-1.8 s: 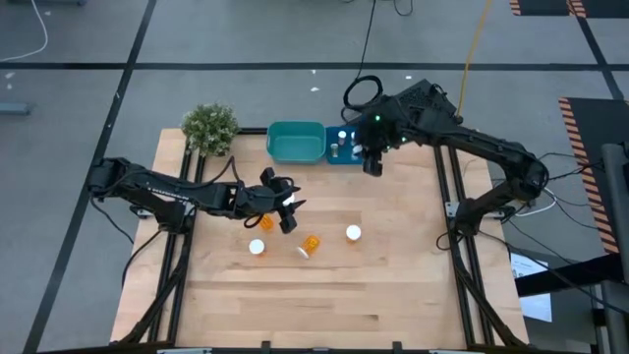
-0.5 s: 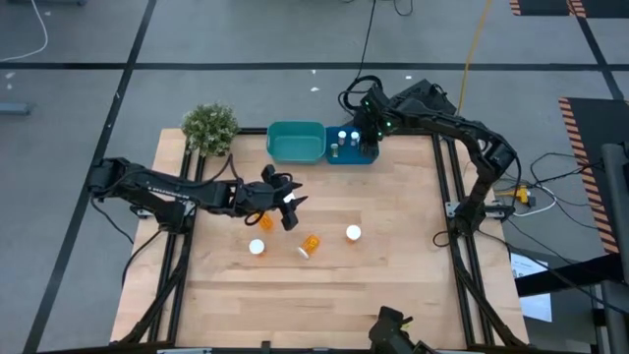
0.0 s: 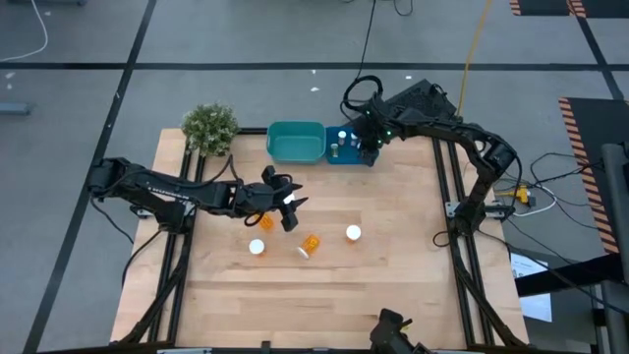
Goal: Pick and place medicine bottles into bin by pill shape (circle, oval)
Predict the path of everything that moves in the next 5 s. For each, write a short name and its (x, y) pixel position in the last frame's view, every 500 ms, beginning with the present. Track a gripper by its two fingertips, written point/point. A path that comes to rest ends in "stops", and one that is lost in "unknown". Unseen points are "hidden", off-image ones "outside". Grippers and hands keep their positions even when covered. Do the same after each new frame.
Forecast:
robot's right gripper: (357, 150)/(359, 144) (356, 151)/(359, 146) (356, 149)/(358, 144) (357, 147)/(359, 142) (358, 150)/(361, 144) (357, 148)/(360, 143) (356, 146)/(361, 137) (354, 141)/(362, 133) (342, 135)/(352, 129) (331, 142)/(339, 136) (329, 144)/(338, 139)

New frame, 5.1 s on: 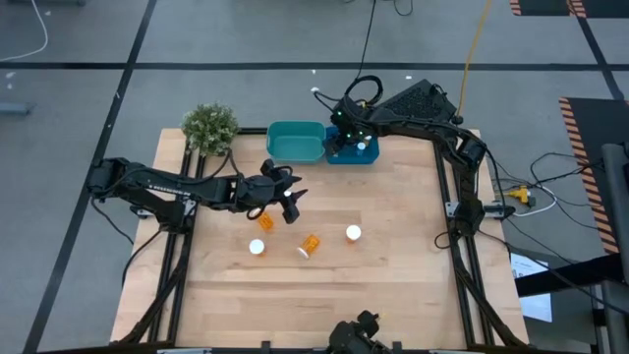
robot's left gripper: (302, 179)/(308, 190) (303, 178)/(308, 189) (302, 178)/(308, 189) (296, 177)/(302, 188) (289, 172)/(294, 184) (265, 152)/(273, 162) (268, 180)/(274, 188) (266, 176)/(273, 183) (269, 172)/(276, 178) (269, 160)/(276, 166) (266, 154)/(274, 159)
robot's right gripper: (329, 143)/(338, 138) (330, 148)/(339, 143) (325, 146)/(334, 140) (325, 154)/(334, 147) (325, 148)/(333, 140) (318, 149)/(328, 143) (320, 157)/(330, 157) (332, 153)/(343, 152) (336, 137)/(345, 140) stops

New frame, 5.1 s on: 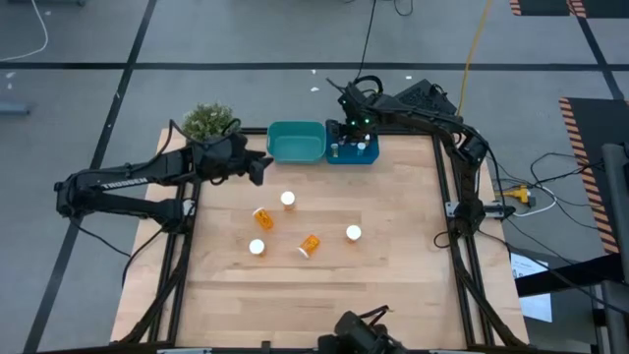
small clear vial with white cap: (334, 150) (334, 150) (334, 150) (334, 150) hidden hidden hidden (336, 147) (334, 136) (324, 126) (315, 125)
robot's left gripper: (266, 153)/(273, 158) (267, 152)/(274, 157) (267, 152)/(274, 157) (267, 152)/(274, 156) (267, 152)/(274, 156) (267, 150)/(274, 154) (266, 147)/(273, 151) (266, 146)/(273, 151) (267, 145)/(274, 148) (284, 138)/(289, 142) (300, 129)/(308, 137)
robot's right gripper: (334, 140)/(344, 141) (331, 148)/(341, 148) (333, 149)/(342, 149) (333, 151)/(342, 151) (331, 157)/(339, 157) (331, 157)/(337, 157) (331, 155)/(335, 155) (332, 149)/(336, 149) (335, 138)/(338, 137) (326, 135)/(328, 133) (313, 138)/(313, 135)

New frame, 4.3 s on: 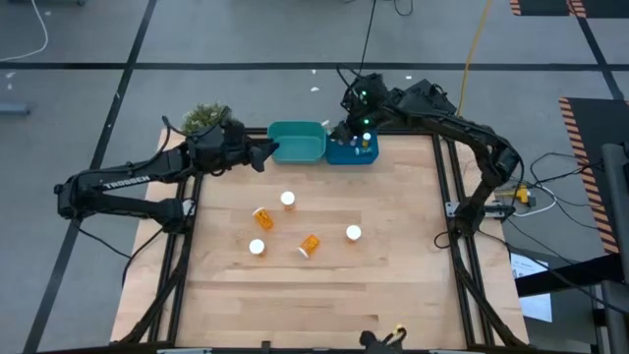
small clear vial with white cap: (327, 127) (319, 126) (310, 125) (304, 125) (304, 128) (305, 131) (309, 138) (313, 144) (316, 144) (316, 144) (318, 140)
robot's left gripper: (274, 139)/(280, 143) (298, 131)/(305, 139) (302, 126)/(308, 135) (307, 124)/(310, 129) (307, 124)/(310, 127) (308, 130)/(310, 135) (307, 141)/(309, 147) (319, 139)/(322, 146) stops
robot's right gripper: (329, 136)/(332, 134) (317, 140)/(318, 137) (309, 136)/(309, 132) (306, 135)/(306, 131) (305, 135)/(306, 129) (323, 134)/(326, 123) (319, 141)/(325, 133) (313, 144)/(321, 137) (319, 138)/(323, 136) stops

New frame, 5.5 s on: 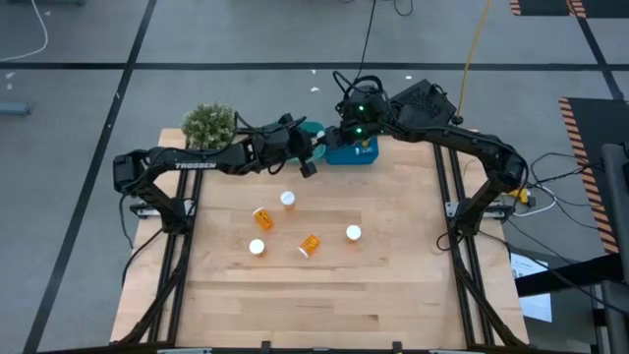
small clear vial with white cap: (317, 139) (316, 140) (317, 144) (317, 144) (317, 143) (321, 139) (334, 137) (340, 142) hidden hidden hidden
robot's left gripper: (320, 136)/(323, 142) (319, 137)/(322, 143) (319, 140)/(322, 146) (318, 140)/(321, 146) (318, 138)/(321, 146) (310, 133)/(319, 149) (304, 142)/(315, 157) (296, 142)/(308, 154) stops
robot's right gripper: (317, 141)/(322, 139) (316, 139)/(322, 137) (315, 141)/(320, 138) (316, 143)/(322, 140) (317, 142)/(321, 141) (321, 135)/(325, 134) (334, 133)/(338, 131) (339, 138)/(343, 136) (339, 143)/(344, 140) (338, 146)/(342, 143) (334, 147)/(338, 143)

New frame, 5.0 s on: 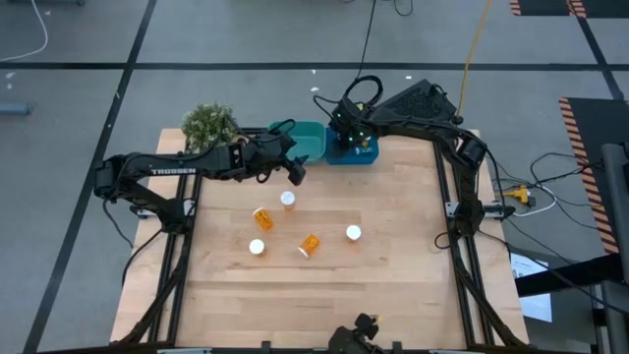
robot's right gripper: (334, 147)/(338, 143) (333, 148)/(337, 144) (331, 148)/(335, 144) (332, 150)/(337, 146) (331, 151)/(338, 143) (334, 144)/(342, 134) (354, 149)/(355, 138) (359, 145)/(358, 135) (360, 151)/(360, 141) (361, 152)/(360, 143) (362, 157)/(360, 149)

